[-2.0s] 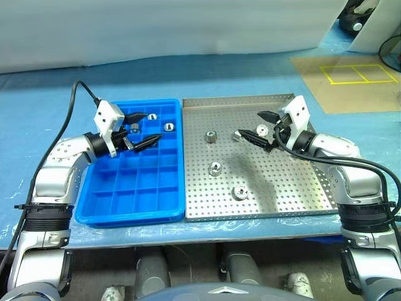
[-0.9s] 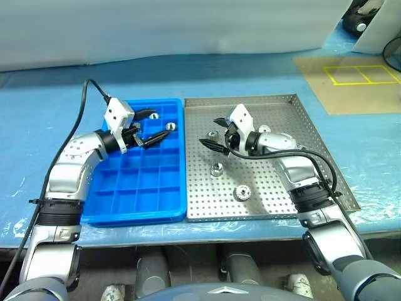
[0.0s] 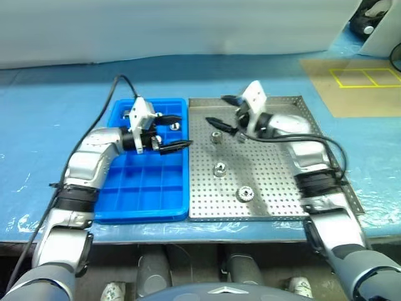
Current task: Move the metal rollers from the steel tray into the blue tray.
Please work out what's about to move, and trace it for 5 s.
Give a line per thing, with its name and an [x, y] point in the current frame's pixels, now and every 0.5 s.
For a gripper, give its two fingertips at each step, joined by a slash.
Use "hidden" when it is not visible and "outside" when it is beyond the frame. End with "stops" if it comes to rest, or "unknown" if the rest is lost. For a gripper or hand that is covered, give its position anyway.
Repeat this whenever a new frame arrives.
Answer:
metal roller: [217, 137] [212, 137] [207, 137] [207, 137] [209, 137] [212, 128] [206, 116] [163, 129] [128, 156] [114, 162] [122, 174]
metal roller: [220, 169] [216, 170] [212, 169] [212, 169] [214, 169] [213, 170] [211, 171] [224, 171] [229, 172] stops
metal roller: [242, 137] [238, 136] [234, 135] [233, 135] [234, 136] [233, 135] [231, 135] hidden hidden hidden hidden
metal roller: [245, 194] [242, 193] [238, 191] [238, 191] [240, 191] [239, 192] [238, 193] [250, 196] [254, 198] stops
metal roller: hidden [263, 132] [258, 130] [256, 129] [258, 130] [256, 129] [255, 129] hidden hidden hidden hidden
left gripper: [183, 118]/[193, 142] [207, 128]/[212, 149] [210, 127]/[219, 146] [210, 131]/[214, 144] [211, 133]/[214, 145] [214, 123]/[216, 134] [209, 112]/[209, 122] [163, 124]/[165, 135] [127, 150]/[132, 161] [111, 157]/[118, 167] [113, 165]/[122, 181]
right gripper: [221, 97]/[206, 119] [266, 139]/[254, 166] [267, 141]/[252, 169] [271, 139]/[253, 165] [274, 138]/[255, 163] [266, 130]/[249, 156] [252, 122]/[237, 148] [213, 117]/[206, 145] [187, 123]/[186, 153] stops

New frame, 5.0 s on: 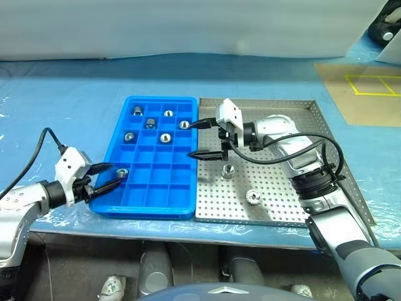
metal roller: [122, 174] [122, 173] hidden hidden hidden hidden hidden [109, 182] [116, 178] [121, 175] [121, 173]
metal roller: [228, 171] [229, 170] [216, 168] [212, 168] [213, 167] [216, 159] [207, 138] [163, 127] [146, 144] [147, 155] [146, 155]
metal roller: [253, 197] [253, 196] [242, 191] [238, 189] [239, 191] [239, 191] [241, 191] [245, 194] [250, 196] [254, 197] [254, 196]
left gripper: [113, 165]/[122, 181] [153, 107]/[164, 127] [217, 145]/[218, 166] [218, 154]/[214, 174] [217, 159]/[212, 176] [221, 153]/[217, 166] [211, 130]/[210, 144] [164, 118]/[168, 133] [146, 137]/[151, 149] [140, 146]/[145, 154] [144, 133]/[152, 147]
right gripper: [188, 125]/[187, 154] [208, 121]/[203, 149] [254, 138]/[242, 165] [264, 144]/[247, 168] [265, 140]/[247, 164] [263, 139]/[246, 163] [251, 134]/[237, 159] [231, 130]/[220, 156] [218, 130]/[210, 156] [209, 130]/[204, 157] [213, 130]/[207, 157]

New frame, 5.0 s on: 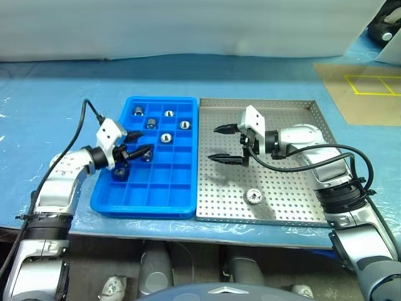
metal roller: [121, 173] [120, 176] hidden [92, 195] [86, 201] [86, 201] [86, 203] hidden [132, 172] stops
metal roller: [146, 155] [144, 155] hidden [118, 167] [112, 172] [113, 173] [112, 173] hidden [157, 155] stops
metal roller: hidden [250, 138] [236, 135] [223, 134] [218, 134] [220, 130] [220, 121] [192, 131] [162, 139] [145, 160] [144, 176]
metal roller: [254, 196] [251, 194] [241, 191] [231, 188] [228, 188] [228, 188] [228, 188] [235, 191] [258, 198] stops
metal roller: hidden hidden [260, 130] [245, 126] [239, 125] [239, 124] [239, 124] [249, 129] hidden hidden hidden
left gripper: [144, 133]/[152, 147] [187, 98]/[195, 112] [228, 111]/[235, 123] [231, 123]/[240, 133] [224, 126]/[230, 135] [221, 125]/[225, 136] [221, 115]/[226, 127] [194, 125]/[200, 138] [162, 131]/[172, 146] [143, 154]/[153, 167] [143, 169]/[153, 182]
right gripper: [213, 130]/[207, 157] [228, 126]/[219, 151] [267, 131]/[249, 154] [281, 139]/[258, 160] [282, 139]/[259, 159] [279, 137]/[256, 158] [267, 131]/[247, 153] [237, 121]/[224, 146] [199, 121]/[195, 150] [186, 126]/[185, 154] [189, 127]/[188, 155]

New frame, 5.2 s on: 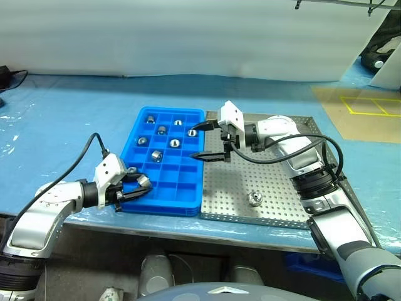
metal roller: [132, 172] [132, 172] [133, 172] [126, 174] hidden [98, 195] [94, 200] [90, 204] stops
metal roller: [157, 156] [157, 156] [157, 156] [151, 157] hidden [124, 171] [119, 175] [116, 177] stops
metal roller: [143, 182] [143, 185] [144, 189] [139, 191] hidden hidden hidden [108, 219] stops
metal roller: [255, 198] [255, 198] [255, 199] [247, 195] [238, 194] [232, 192] [232, 190] [231, 184] [231, 172] [230, 178] [231, 186]
metal roller: hidden hidden hidden hidden [255, 136] [247, 134] [243, 132] [240, 131] stops
left gripper: [143, 175]/[152, 188] [145, 161]/[155, 179] [149, 142]/[160, 166] [197, 133]/[202, 159] [234, 158]/[230, 185] [245, 176]/[239, 202] [243, 179]/[239, 201] [240, 177]/[238, 196] [236, 167]/[237, 183] [237, 169]/[237, 188] [232, 168]/[232, 192]
right gripper: [190, 128]/[189, 156] [193, 127]/[190, 155] [194, 127]/[192, 155] [229, 126]/[221, 152] [264, 139]/[248, 163] [272, 149]/[253, 172] [274, 150]/[255, 173] [274, 149]/[255, 172] [271, 147]/[253, 169] [267, 150]/[249, 173] [265, 158]/[247, 181]

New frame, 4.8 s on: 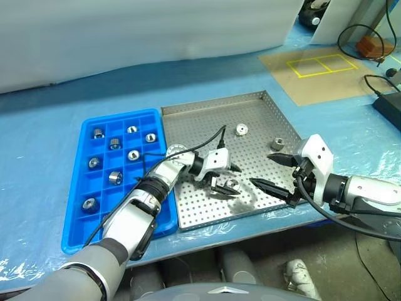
metal roller: [90, 205] [85, 208] hidden hidden hidden [111, 186] [117, 180] [122, 175] stops
metal roller: [116, 177] [110, 179] hidden hidden hidden hidden [145, 159] stops
metal roller: [108, 220] hidden hidden [126, 205] [126, 204] [126, 203] [131, 198] [135, 194] stops
metal roller: [232, 186] [229, 186] [241, 188] [249, 189] [243, 180] [213, 148] [170, 148] [162, 155] [166, 167] [161, 175] [159, 177]
metal roller: [241, 130] [238, 129] [255, 132] [266, 135] [265, 135] [267, 135] [276, 139] [281, 141] stops
left gripper: [242, 171]/[241, 193] [218, 164]/[219, 190] [205, 157]/[210, 183] [198, 154]/[204, 180] [193, 155]/[198, 181] [180, 142]/[185, 168] [132, 138]/[145, 161] [118, 138]/[134, 159] [126, 137]/[140, 159] [133, 137]/[146, 160] [163, 125]/[172, 148]
right gripper: [266, 156]/[249, 179] [263, 161]/[246, 184] [250, 170]/[238, 192] [243, 177]/[235, 197] [240, 173]/[234, 187] [210, 141]/[204, 155] [167, 142]/[163, 156] [159, 149]/[155, 164] [161, 159]/[160, 175] [159, 158]/[160, 176] [193, 128]/[187, 147]

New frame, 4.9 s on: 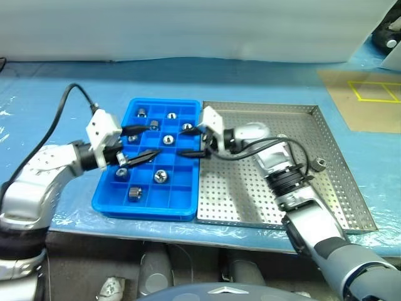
metal roller: [122, 174] hidden hidden hidden hidden [106, 184] [110, 181] [117, 177] [119, 176] [118, 176] [99, 189]
metal roller: [148, 156] [137, 161] hidden hidden hidden [132, 163] [137, 160] [143, 157] [146, 157] [145, 157] [125, 166]
metal roller: [135, 193] [124, 200] hidden hidden hidden [121, 203] [126, 199] [131, 195] [133, 194] [132, 195] hidden
metal roller: [160, 176] [151, 181] [151, 181] [151, 181] [151, 181] [149, 183] [152, 181] [158, 179] [160, 178] [159, 179] hidden
metal roller: [282, 140] hidden hidden [264, 135] [263, 134] [231, 125] [199, 138] [188, 153] [181, 159] [182, 159] [166, 163]
left gripper: [151, 127]/[161, 150] [211, 115]/[217, 137] [217, 121]/[222, 144] [223, 127]/[227, 151] [223, 131]/[227, 154] [194, 132]/[199, 156] [164, 133]/[173, 156] [144, 133]/[157, 156] [153, 129]/[165, 152] [190, 124]/[195, 147] [251, 138]/[252, 164]
right gripper: [179, 132]/[176, 154] [247, 110]/[231, 120] [253, 117]/[239, 126] [259, 124]/[247, 131] [262, 127]/[252, 134] [226, 117]/[217, 126] [188, 131]/[184, 144] [175, 147]/[174, 161] [185, 135]/[180, 154] [222, 114]/[212, 130] [297, 138]/[279, 147]

